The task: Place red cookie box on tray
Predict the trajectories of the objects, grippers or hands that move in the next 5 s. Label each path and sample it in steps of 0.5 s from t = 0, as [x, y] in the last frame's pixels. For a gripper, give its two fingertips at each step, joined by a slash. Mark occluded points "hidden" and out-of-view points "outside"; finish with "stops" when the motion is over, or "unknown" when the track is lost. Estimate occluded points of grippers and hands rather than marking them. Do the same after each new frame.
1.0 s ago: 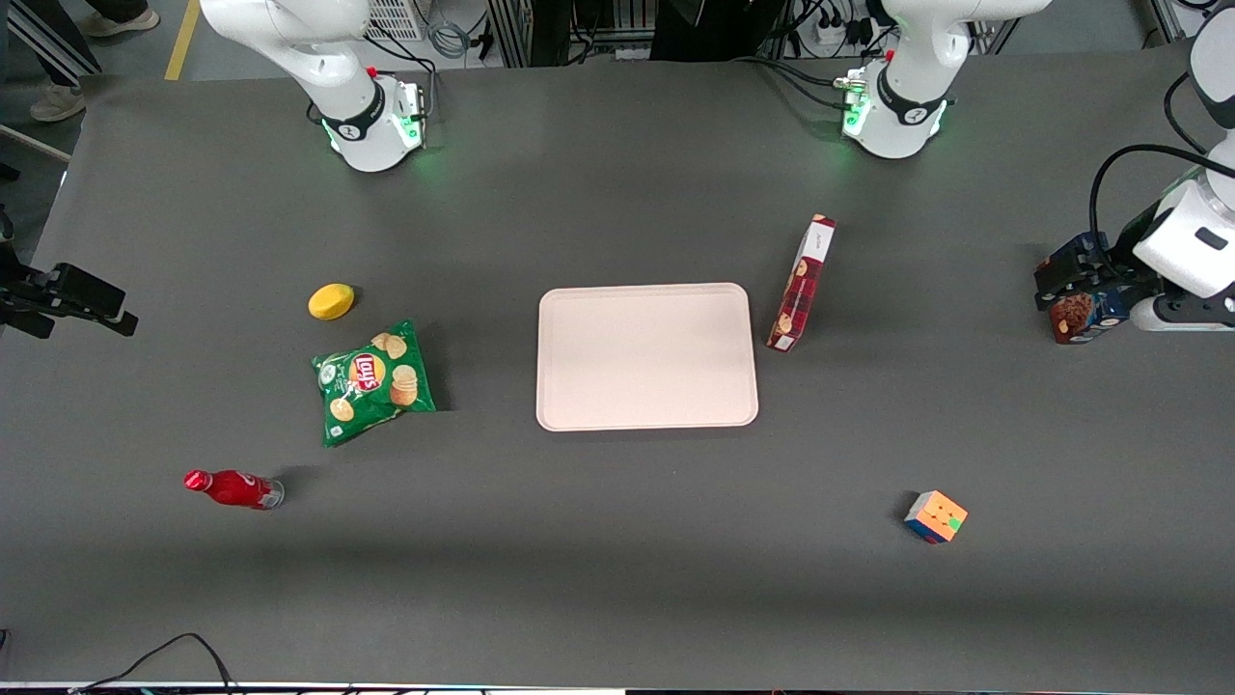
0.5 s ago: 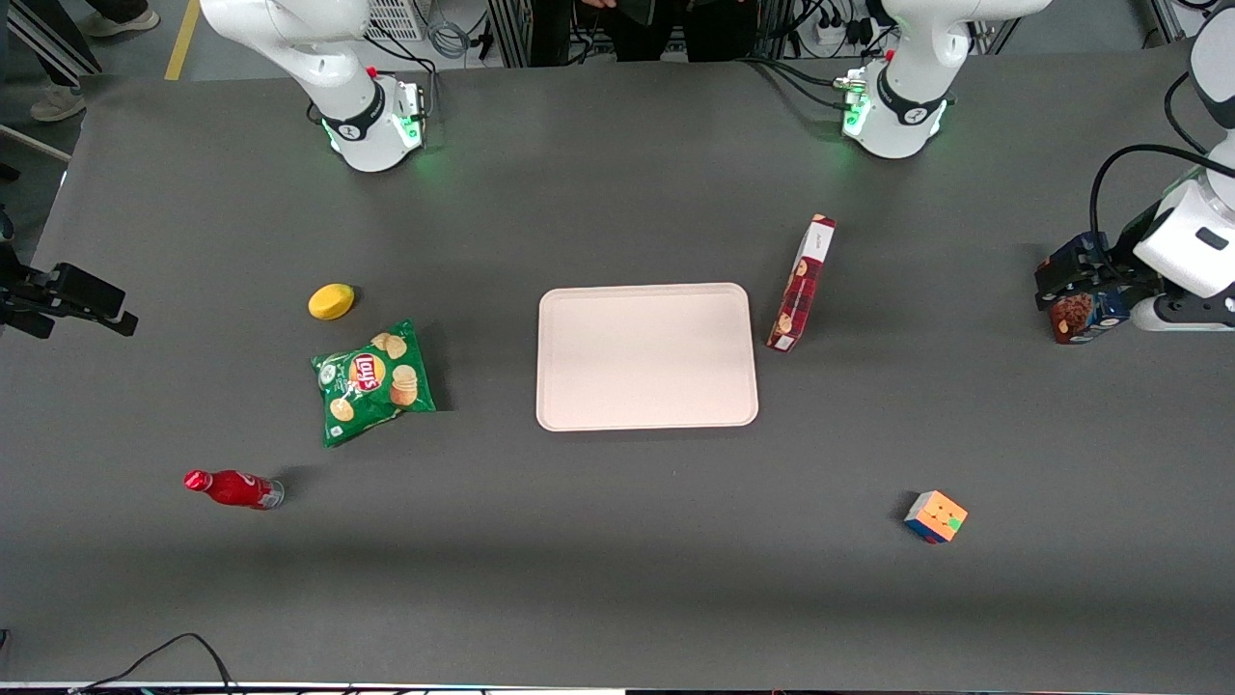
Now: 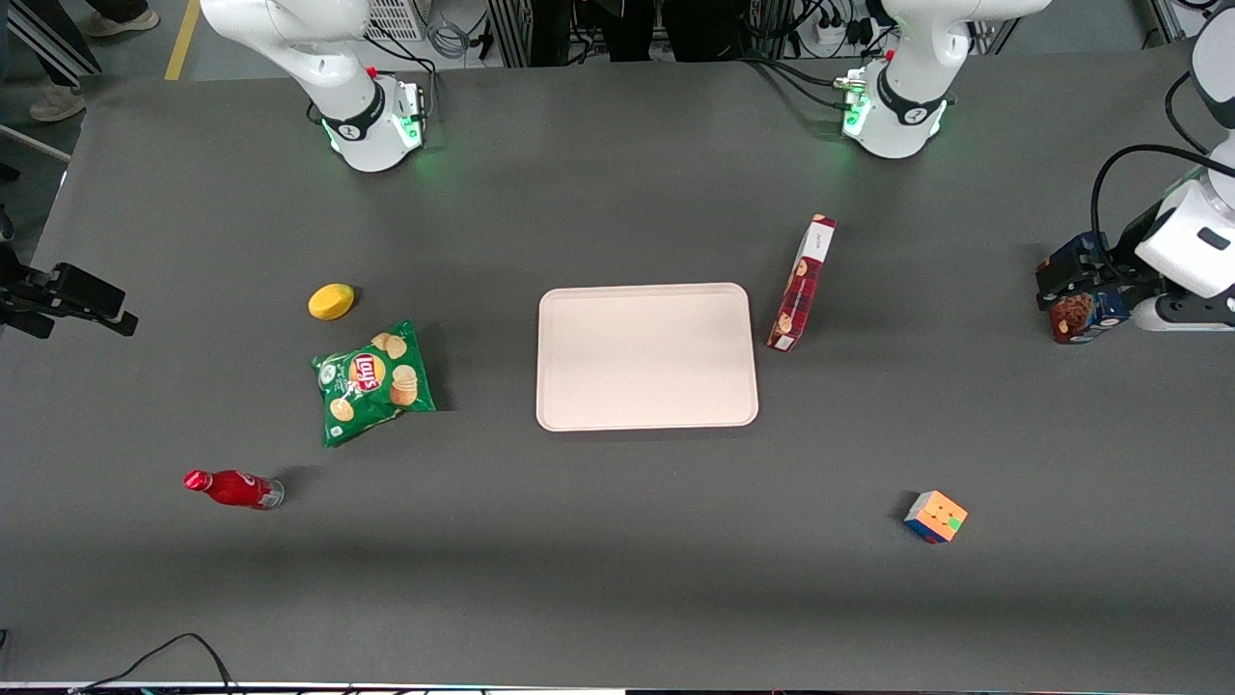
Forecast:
gripper: [1044, 304]/[1123, 303] [1019, 294]/[1098, 296] [898, 251]/[973, 268] [836, 224]/[902, 247] [820, 242]/[878, 264] [813, 254]/[865, 275] [783, 255]/[832, 278] [776, 260]/[822, 283] [778, 259]/[823, 281] [781, 261]/[825, 281] [790, 276]/[803, 282]

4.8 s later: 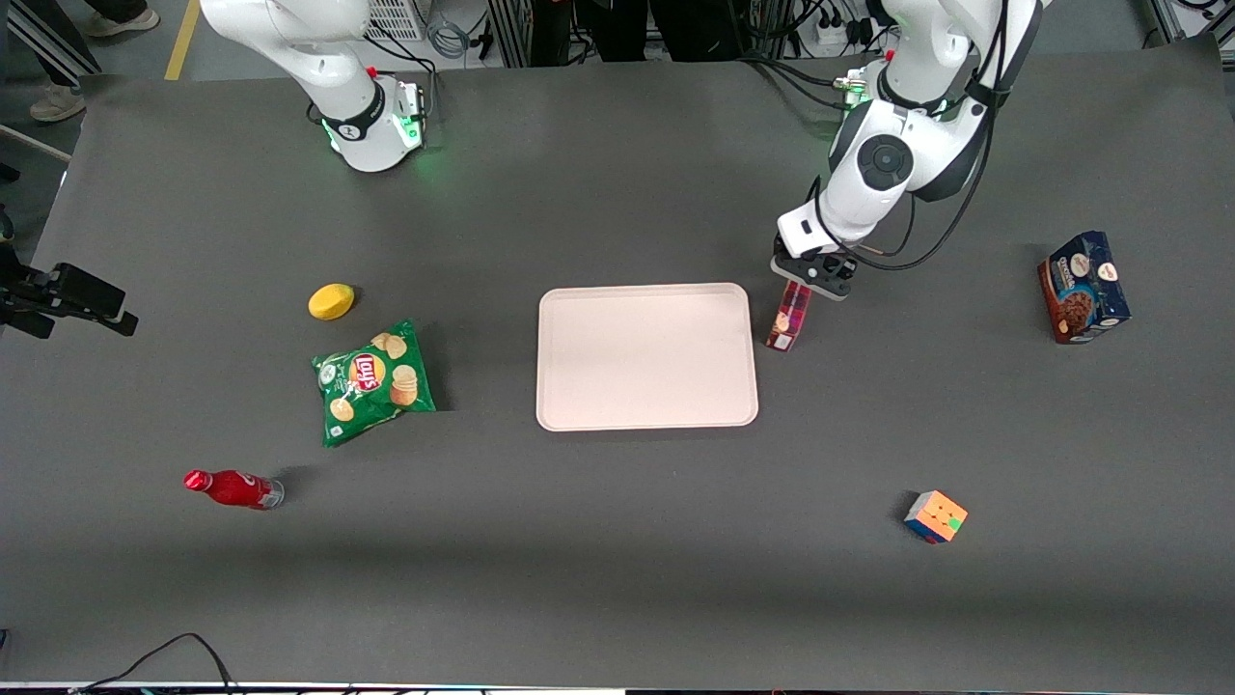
red cookie box: [801, 282] [817, 299] [897, 309] [938, 298] [858, 279] [758, 306] [721, 343] stops
gripper: [785, 270]/[812, 282] [797, 286]/[810, 292] [907, 311]/[923, 316] [952, 285]/[972, 291] [846, 269]/[865, 270] [724, 282]/[741, 282] [707, 340]/[721, 338] [706, 345]/[721, 344] [705, 344]/[719, 344] [699, 347]/[731, 346] [692, 351]/[744, 349]

